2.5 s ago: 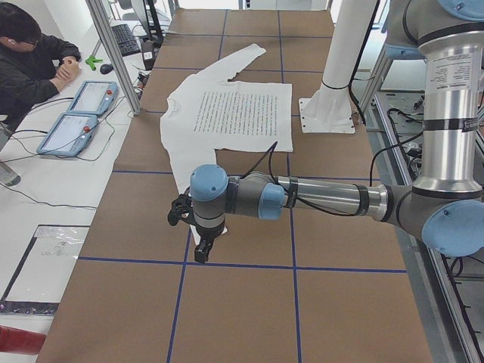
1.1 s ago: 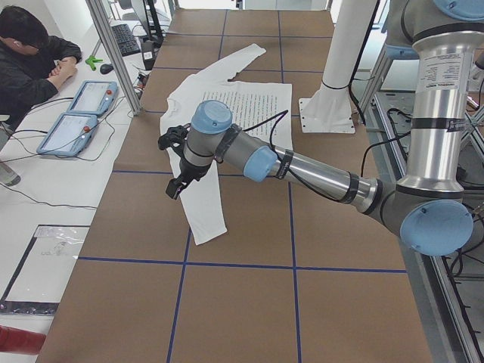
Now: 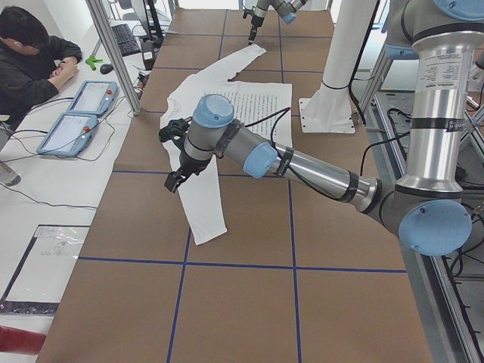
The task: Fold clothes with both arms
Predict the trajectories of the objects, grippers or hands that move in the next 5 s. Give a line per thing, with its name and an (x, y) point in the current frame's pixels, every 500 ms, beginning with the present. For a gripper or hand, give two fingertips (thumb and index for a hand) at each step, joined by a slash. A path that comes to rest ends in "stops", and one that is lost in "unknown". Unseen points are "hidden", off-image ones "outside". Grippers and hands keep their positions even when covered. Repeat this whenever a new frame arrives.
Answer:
human hand on the left: (69, 67)/(76, 67) (69, 67)/(77, 67) (70, 67)/(77, 67) (70, 67)/(78, 67) (74, 66)/(83, 69) (80, 69)/(92, 71) (81, 69)/(91, 70) (79, 67)/(87, 68) (74, 64)/(82, 64) (68, 61)/(76, 60) (66, 61)/(74, 61)
robot's right gripper: (249, 47)/(250, 42) (251, 47)/(251, 44) (252, 48)/(252, 45) (253, 49)/(253, 47) (252, 47)/(252, 47) (245, 41)/(245, 41) (224, 40)/(224, 40) (207, 37)/(207, 37) (183, 63)/(183, 63) (189, 93)/(189, 93) (198, 104)/(198, 104)

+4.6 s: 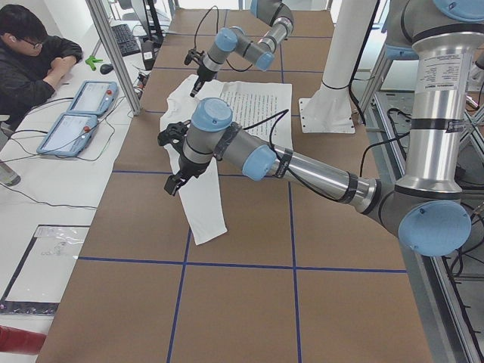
human hand on the left: (67, 60)/(75, 59) (66, 62)/(74, 62) (66, 64)/(74, 66) (66, 66)/(73, 68) (66, 66)/(74, 68) (69, 68)/(77, 70) (71, 70)/(79, 71) (71, 70)/(79, 71) (70, 70)/(78, 71) (69, 70)/(76, 71) (67, 70)/(74, 70)
robot's left gripper: (173, 193)/(194, 177) (173, 194)/(194, 178) (173, 195)/(194, 179) (172, 195)/(193, 179) (172, 205)/(192, 188) (196, 219)/(213, 202) (212, 235)/(228, 218) (215, 237)/(230, 222) (214, 236)/(229, 223) (216, 233)/(225, 225) (217, 233)/(225, 226)
robot's right gripper: (193, 98)/(193, 98) (197, 105)/(198, 105) (193, 109)/(198, 101) (190, 103)/(196, 92) (193, 81)/(196, 70) (204, 54)/(204, 45) (217, 37)/(215, 28) (220, 33)/(218, 25) stops

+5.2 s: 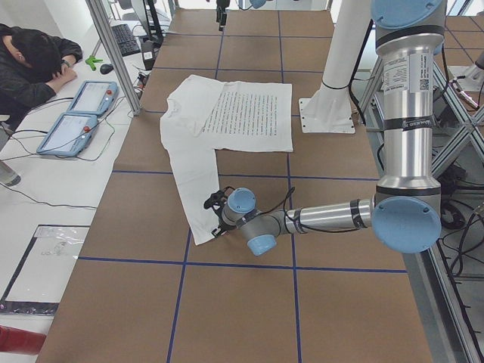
white long-sleeved printed shirt: (218, 130) (218, 130) (218, 130) (218, 126) (217, 123) (218, 119) (221, 116) (225, 114) stops
robot's left gripper: (219, 232)/(224, 227) (222, 229)/(222, 229) (217, 216)/(217, 215) (187, 183)/(187, 182) (166, 140)/(167, 140) (168, 96)/(168, 95) (195, 63)/(195, 63) (216, 72)/(216, 71) (223, 83)/(226, 72) (209, 101)/(217, 86) (186, 128)/(200, 115)
robot's right gripper: (221, 33)/(218, 25) (221, 33)/(218, 25) (221, 33)/(218, 25) (220, 33)/(218, 25) (220, 33)/(218, 25) (220, 33)/(218, 25) (220, 33)/(218, 25) (220, 33)/(218, 25) (219, 34)/(217, 26) (215, 50)/(215, 41) (207, 76)/(207, 65)

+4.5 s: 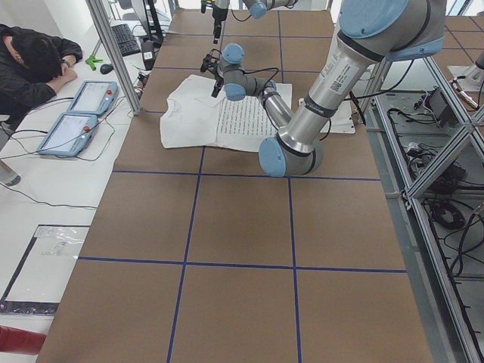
robot's left gripper: (209, 101)/(217, 86) (186, 128)/(200, 115) (182, 139)/(197, 127) (182, 141)/(198, 129) (183, 142)/(199, 129) stops
robot's right gripper: (215, 50)/(215, 41) (207, 76)/(207, 65) (208, 98)/(208, 85) (212, 104)/(211, 91) (211, 107)/(210, 95) (213, 110)/(212, 99) (213, 108)/(213, 103) (213, 104)/(213, 104) (210, 92)/(210, 92) (207, 78)/(207, 78) (207, 79)/(207, 73)

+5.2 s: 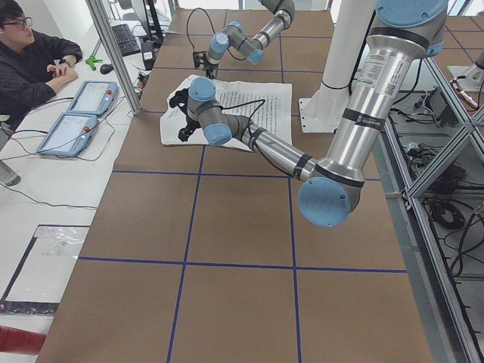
robot's left gripper: (186, 139)/(201, 126) (198, 135)/(210, 120) (236, 134)/(243, 116) (276, 141)/(277, 124) (288, 154)/(288, 138) (289, 154)/(289, 145) (289, 150)/(289, 143) (289, 150)/(289, 144) (289, 152)/(289, 146) (289, 149)/(289, 149) (289, 143)/(289, 143)
robot's right gripper: (207, 81)/(205, 73) (218, 76)/(216, 65) (246, 65)/(246, 57) (269, 67)/(269, 59) (272, 68)/(273, 61) (273, 68)/(273, 61) (273, 69)/(273, 61) (273, 69)/(273, 61) (273, 69)/(274, 62) (275, 71)/(275, 63) (283, 78)/(283, 71)

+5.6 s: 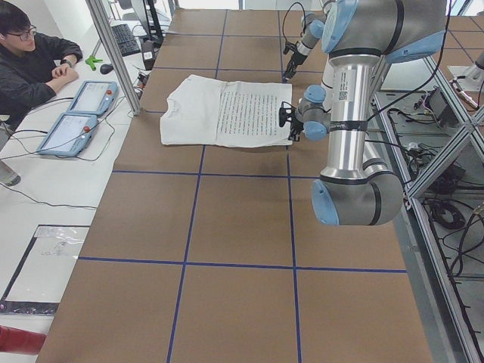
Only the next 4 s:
robot's left gripper: (289, 139)/(289, 139) (289, 139)/(289, 139) (289, 139)/(289, 138) (289, 138)/(289, 138) (289, 137)/(289, 137) (290, 136)/(290, 135) (294, 124)/(294, 124) (300, 98)/(300, 98) (272, 95)/(272, 95)
robot's right gripper: (284, 84)/(284, 79) (285, 86)/(285, 81) (286, 87)/(286, 83) (288, 88)/(288, 84) (288, 88)/(288, 85) (288, 87)/(288, 87) (286, 72)/(286, 72) (287, 49)/(287, 49) (263, 45)/(263, 45)

